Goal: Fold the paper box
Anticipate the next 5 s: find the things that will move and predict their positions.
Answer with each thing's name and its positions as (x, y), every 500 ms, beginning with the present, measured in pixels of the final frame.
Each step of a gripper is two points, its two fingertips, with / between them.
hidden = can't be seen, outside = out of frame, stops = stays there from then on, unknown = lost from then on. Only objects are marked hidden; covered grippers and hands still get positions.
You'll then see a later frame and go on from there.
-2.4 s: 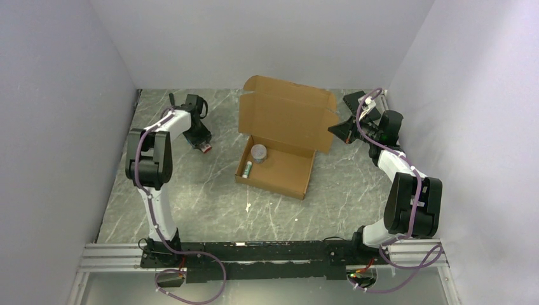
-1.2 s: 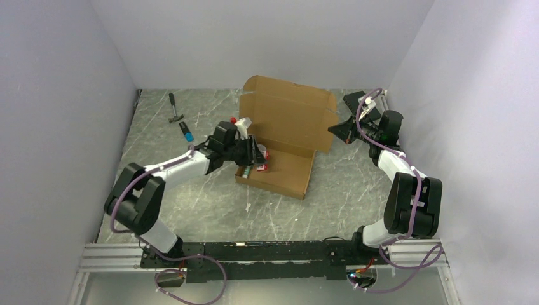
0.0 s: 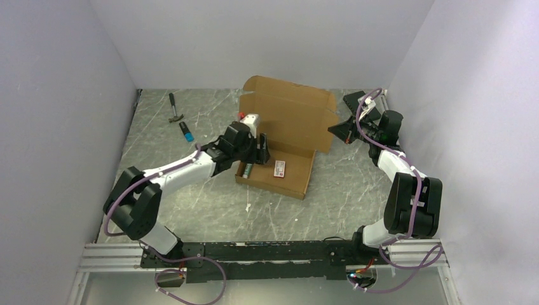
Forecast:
black and blue highlighter: (186, 131) hidden hidden (186, 131) (186, 131) (186, 131) (185, 136) (221, 146) (262, 155) (288, 165) (294, 174)
robot's left gripper: (254, 154)/(269, 156) (215, 149)/(230, 144) (189, 145)/(203, 138) (181, 140)/(194, 132) (181, 136)/(190, 131) (182, 136)/(189, 133) (184, 139)/(187, 138) (218, 146)/(221, 145) (265, 160)/(267, 160) (290, 165)/(293, 166) (289, 175)/(296, 177)

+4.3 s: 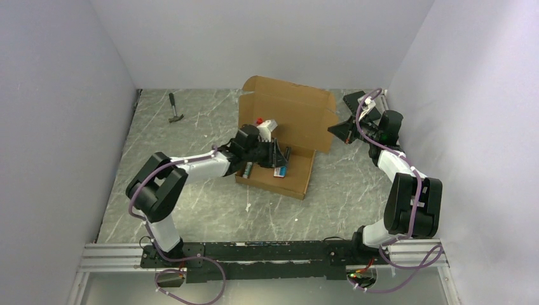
brown cardboard box: (284, 136) (284, 136) (284, 136) (284, 136) (282, 137) (278, 138) (272, 139) (267, 141) (267, 140) (267, 142) (266, 145)
small red and white packet: (280, 169) (280, 169) (280, 169) (280, 169) (279, 169) (276, 170) (271, 171) (268, 171) stops
black and blue highlighter: (286, 162) (294, 173) (293, 175) (293, 177) (292, 177) (289, 177) (285, 178) stops
round clear plastic tub: hidden hidden hidden hidden (258, 153) (254, 154) (249, 156) (245, 157) stops
green and white glue stick: (247, 169) hidden hidden (247, 169) (246, 170) (243, 171) (238, 173) (234, 174) stops
robot's left gripper: (285, 164)/(288, 164) (292, 173)/(297, 175) (286, 172)/(295, 174) (234, 150)/(249, 150) (210, 147)/(229, 142) (214, 145)/(220, 141) (219, 130)/(220, 130) (229, 129)/(229, 129) (234, 139)/(234, 139) (230, 138)/(231, 138) (228, 132)/(231, 133)
robot's right gripper: (328, 128)/(328, 128) (328, 128)/(328, 128) (328, 128)/(328, 128) (328, 128)/(328, 128) (328, 128)/(328, 128) (322, 128)/(322, 127) (317, 128)/(317, 128) (313, 129)/(314, 129) (308, 127)/(309, 126) (310, 129)/(310, 129) (310, 131)/(310, 131)

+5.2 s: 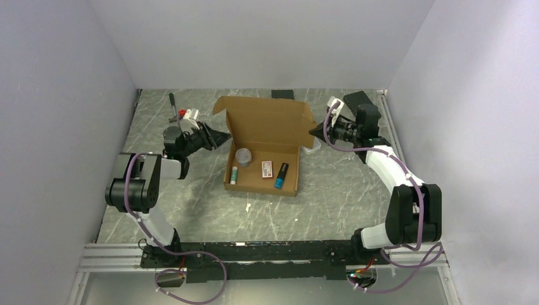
brown cardboard box: (265, 146) (265, 147) (265, 147) (265, 147) (266, 145) (269, 145) (270, 145) (270, 148) (271, 152) (271, 157) (272, 161)
green and white glue stick: (234, 175) (234, 175) (235, 175) (235, 175) (236, 177) (242, 179) (251, 179) (251, 182) (250, 184) (245, 185) (243, 185)
robot's left gripper: (228, 134)/(231, 135) (224, 141)/(228, 141) (208, 137)/(221, 139) (216, 129)/(224, 128) (225, 128)/(225, 128) (231, 131)/(231, 131) (232, 133)/(232, 133) (232, 140)/(232, 140) (232, 143)/(232, 143) (234, 150)/(234, 150) (236, 156)/(236, 156)
robot's right gripper: (310, 131)/(310, 131) (310, 132)/(310, 132) (311, 133)/(311, 133) (311, 133)/(311, 133) (311, 133)/(311, 133) (310, 129)/(310, 129) (308, 130)/(308, 130) (307, 133)/(308, 133) (305, 137)/(306, 137) (305, 145)/(306, 145) (306, 150)/(307, 150)

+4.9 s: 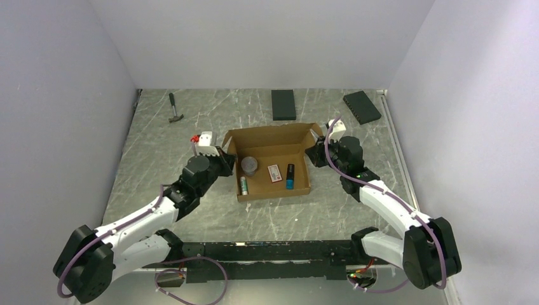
black and blue highlighter: (290, 177) (291, 175) (291, 175) (291, 174) (291, 174) (292, 174) (292, 174) (288, 171) (285, 169) (282, 170) (281, 171)
robot's left gripper: (236, 155)/(236, 155) (235, 162)/(235, 162) (232, 168)/(234, 169) (214, 168)/(231, 173) (239, 126)/(256, 147) (263, 132)/(269, 148) (269, 144)/(269, 145) (265, 148)/(265, 148) (262, 149)/(262, 149) (260, 163)/(260, 163) (260, 174)/(260, 175)
robot's right gripper: (306, 150)/(307, 150) (305, 156)/(306, 156) (306, 159)/(307, 159) (307, 160)/(307, 160) (308, 160)/(308, 160) (308, 160)/(308, 159) (307, 160)/(308, 160) (305, 162)/(314, 158) (310, 169)/(316, 159) (317, 174)/(323, 161) (317, 174)/(324, 160)

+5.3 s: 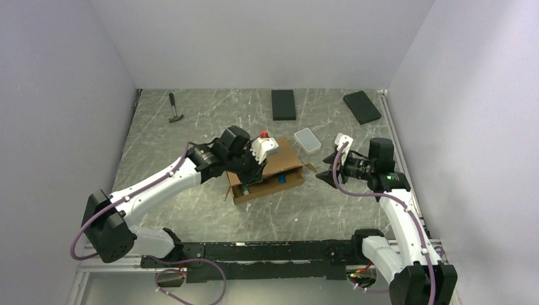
robot's left gripper: (260, 176)/(262, 179) (257, 183)/(264, 191) (256, 191)/(266, 197) (255, 184)/(268, 192) (227, 185)/(244, 187) (223, 190)/(239, 187) (225, 191)/(240, 185) (229, 195)/(241, 185) (233, 194)/(243, 182) stops
robot's right gripper: (317, 175)/(323, 161) (316, 175)/(322, 161) (315, 176)/(322, 162) (314, 175)/(320, 163) (301, 172)/(305, 167) (297, 165)/(302, 162) (298, 165)/(300, 164) (302, 161)/(303, 161) (303, 161)/(304, 161) stops

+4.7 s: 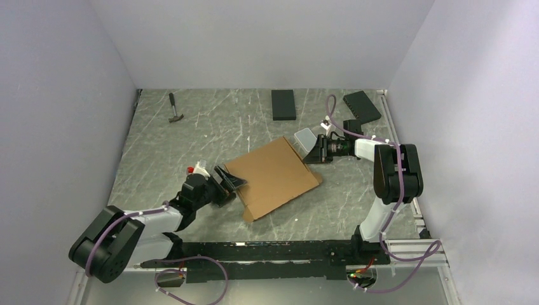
brown cardboard box: (272, 178) (272, 178) (272, 178) (273, 178) (275, 176) (276, 176) (277, 174) (277, 172) (276, 169) (270, 165) (267, 162)
robot's left gripper: (235, 193)/(245, 181) (234, 194)/(245, 182) (234, 194)/(244, 183) (234, 194)/(245, 183) (237, 194)/(246, 182) (238, 191)/(248, 179) (246, 185)/(252, 175) (249, 182)/(253, 174) (249, 177)/(254, 167) (244, 175)/(248, 163) (243, 173)/(246, 160)
robot's right gripper: (303, 161)/(305, 161) (302, 161)/(308, 163) (300, 163)/(306, 164) (301, 163)/(303, 163) (305, 162)/(307, 163) (306, 162)/(307, 162) (306, 161)/(307, 162) (308, 158)/(315, 160) (309, 164)/(316, 143) (296, 187)/(293, 159) (286, 184)/(284, 158)

